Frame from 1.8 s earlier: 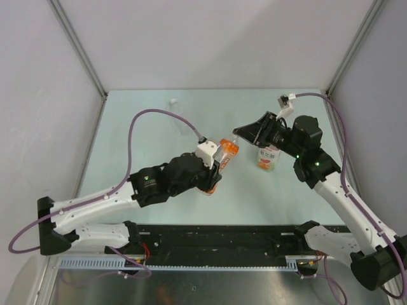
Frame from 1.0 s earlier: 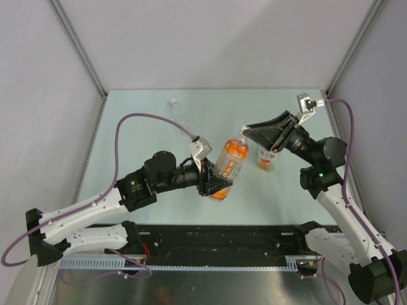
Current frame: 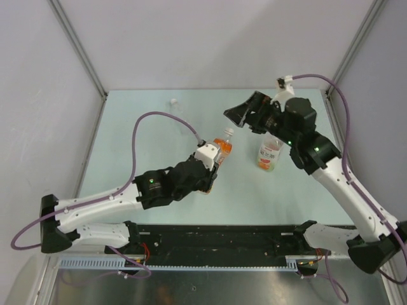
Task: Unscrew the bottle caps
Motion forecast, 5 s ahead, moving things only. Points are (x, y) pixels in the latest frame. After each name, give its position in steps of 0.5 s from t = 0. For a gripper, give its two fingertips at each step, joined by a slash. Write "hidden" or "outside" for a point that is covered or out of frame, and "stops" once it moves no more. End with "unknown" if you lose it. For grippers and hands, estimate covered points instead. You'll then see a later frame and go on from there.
orange-labelled bottle: (216, 163) (213, 161) (212, 160) (217, 161) (227, 160) (237, 161) (234, 172) (221, 167) (214, 158) (214, 158) (221, 162)
white bottle cap: (229, 132) (226, 130) (225, 130) (232, 132) (242, 126) (248, 124) (251, 140) (236, 136) (225, 128) (225, 129) (234, 131)
robot's left gripper: (208, 170)/(216, 175) (202, 166)/(210, 170) (201, 166)/(210, 171) (205, 168)/(213, 172) (221, 169)/(228, 175) (236, 173)/(241, 180) (231, 183)/(236, 190) (215, 174)/(222, 180) (205, 168)/(213, 173) (203, 167)/(211, 172) (207, 168)/(215, 173)
robot's right gripper: (227, 111)/(243, 116) (221, 126)/(237, 130) (225, 128)/(227, 129) (229, 129)/(233, 130) (241, 125)/(243, 125) (248, 123)/(248, 121) (250, 124)/(247, 117) (246, 113)/(251, 114) (215, 121)/(234, 125) (222, 129)/(227, 131) (227, 129)/(232, 130)

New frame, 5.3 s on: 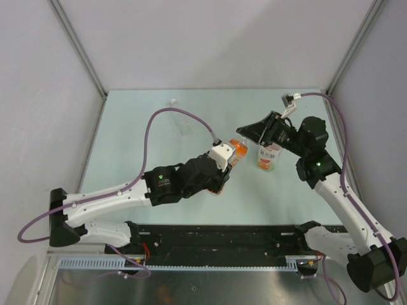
orange-labelled bottle: (228, 165) (242, 179) (235, 182) (212, 166) (203, 163) (199, 163) (200, 163) (202, 165) (209, 169) (215, 172) (215, 173)
white bottle cap: (242, 132) (250, 124) (252, 121) (242, 131) (233, 152) (225, 175) (236, 187) (240, 189) stops
robot's left gripper: (222, 172)/(229, 178) (236, 185)/(241, 193) (228, 187)/(233, 195) (204, 171)/(211, 175) (195, 170)/(202, 173) (198, 173)/(204, 176) (199, 173)/(206, 176) (200, 173)/(206, 177) (210, 179)/(214, 184) (213, 181)/(218, 186) (208, 173)/(222, 187)
robot's right gripper: (239, 128)/(241, 128) (248, 124)/(247, 122) (249, 120)/(249, 118) (243, 127)/(246, 126) (220, 154)/(225, 152) (218, 164)/(232, 160) (220, 158)/(238, 154) (228, 145)/(242, 141) (225, 143)/(231, 135) (221, 140)/(222, 138) (219, 142)/(220, 140)

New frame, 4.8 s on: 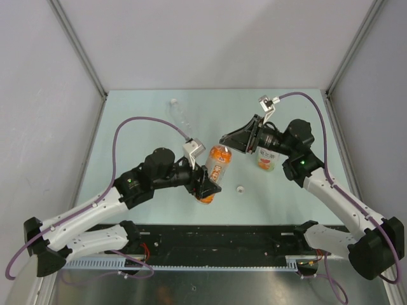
orange-labelled bottle: (215, 172) (218, 171) (230, 165) (245, 153) (253, 156) (256, 163) (256, 170) (252, 171) (241, 193) (247, 201) (246, 191)
robot's left gripper: (210, 176)/(221, 188) (205, 169)/(220, 183) (200, 164)/(216, 178) (203, 166)/(218, 179) (205, 169)/(220, 182) (206, 169)/(220, 182) (205, 169)/(220, 182) (202, 167)/(218, 179) (196, 169)/(214, 175) (184, 149)/(204, 148) (176, 124)/(195, 119)
robot's right gripper: (220, 140)/(222, 138) (222, 143)/(224, 141) (231, 142)/(235, 139) (250, 131)/(256, 129) (257, 135)/(264, 134) (258, 144)/(264, 143) (248, 146)/(271, 142) (252, 137)/(276, 133) (244, 141)/(266, 136) (250, 136)/(269, 133) (253, 134)/(272, 132)

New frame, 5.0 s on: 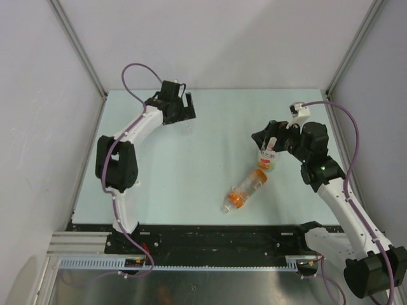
clear bottle with blue-and-white cap: (181, 118) (181, 118) (182, 119) (189, 125) (201, 138) (197, 151) (194, 164) (193, 169) (195, 166) (195, 164) (198, 158)
robot's left gripper: (175, 122)/(194, 117) (176, 113)/(194, 108) (180, 121)/(190, 119) (184, 127)/(194, 128) (195, 149)/(205, 155) (188, 169)/(197, 177) (190, 172)/(198, 179) (186, 167)/(200, 180) (194, 173)/(204, 182) (191, 171)/(201, 178) (190, 164)/(203, 170)
robot's right gripper: (253, 135)/(272, 132) (252, 134)/(271, 132) (252, 134)/(271, 132) (251, 126)/(269, 125) (234, 125)/(249, 126) (201, 142)/(212, 143) (199, 137)/(204, 138) (198, 137)/(201, 137) (201, 136)/(205, 135) (203, 131)/(218, 127) (198, 124)/(217, 124)

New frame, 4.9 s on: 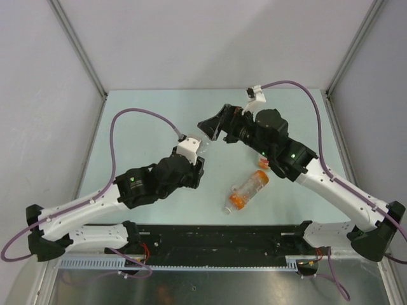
clear bottle with blue-and-white cap: (198, 158) (197, 154) (196, 154) (200, 161) (214, 171) (215, 173) (214, 172) (217, 180) (212, 182) (209, 187) (207, 188)
robot's left gripper: (191, 165)/(203, 171) (188, 161)/(201, 166) (186, 161)/(199, 166) (196, 167)/(208, 173) (217, 180)/(224, 190) (221, 183)/(227, 194) (213, 182)/(223, 189) (215, 190)/(225, 196) (206, 190)/(217, 196) (203, 195)/(213, 202) (202, 194)/(213, 201)
robot's right gripper: (199, 124)/(218, 124) (199, 124)/(209, 124) (202, 124)/(205, 124) (210, 129)/(213, 128) (219, 140)/(219, 136) (223, 144)/(222, 135) (234, 132)/(246, 128) (249, 150)/(265, 147) (231, 150)/(249, 149) (213, 156)/(229, 153) (214, 158)/(222, 157)

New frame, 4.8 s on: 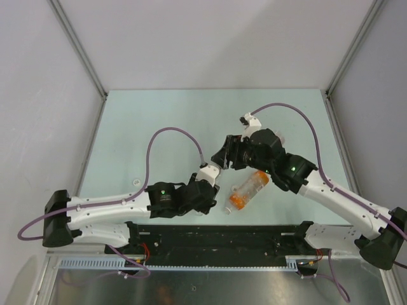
clear bottle with blue-and-white cap: (207, 187) (206, 188) (208, 190) (214, 192) (221, 194) (223, 194) (222, 190) (215, 182) stops
robot's left gripper: (202, 194)/(213, 201) (201, 194)/(212, 201) (201, 196)/(212, 203) (207, 199)/(217, 208) (219, 207)/(225, 218) (220, 204)/(226, 215) (217, 200)/(225, 209) (206, 188)/(217, 195) (203, 186)/(215, 193) (201, 186)/(213, 193) (206, 189)/(217, 196)
robot's right gripper: (212, 158)/(224, 156) (215, 158)/(219, 157) (220, 159)/(224, 159) (223, 163)/(225, 161) (227, 168)/(228, 163) (232, 165)/(237, 151) (235, 150)/(246, 144) (220, 148)/(237, 146) (224, 150)/(234, 151) (225, 152)/(229, 152) (226, 153)/(231, 153)

